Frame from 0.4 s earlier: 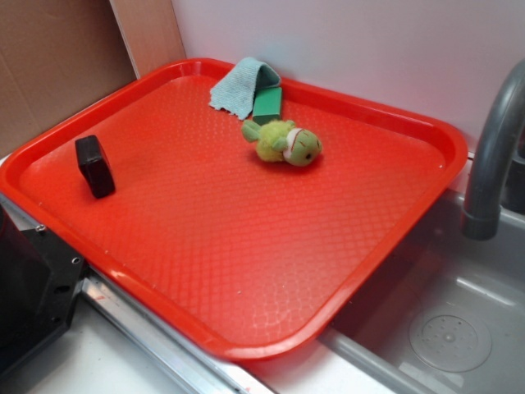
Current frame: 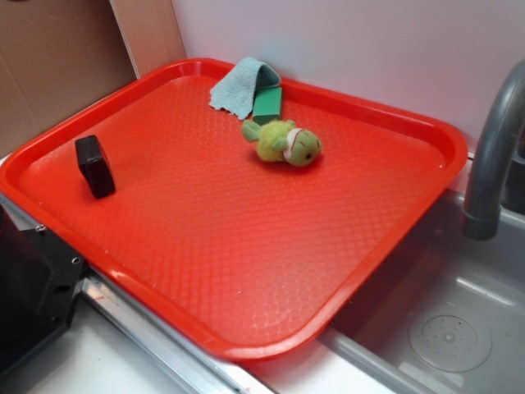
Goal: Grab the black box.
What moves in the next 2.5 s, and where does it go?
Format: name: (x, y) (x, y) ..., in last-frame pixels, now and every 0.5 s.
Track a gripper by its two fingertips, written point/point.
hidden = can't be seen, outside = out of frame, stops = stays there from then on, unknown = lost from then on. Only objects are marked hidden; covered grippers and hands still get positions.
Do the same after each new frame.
robot's right gripper: outside (19, 58)/(84, 69) (69, 150)/(134, 141) (83, 171)/(147, 165) (75, 176)/(137, 173) (96, 169)/(137, 170)

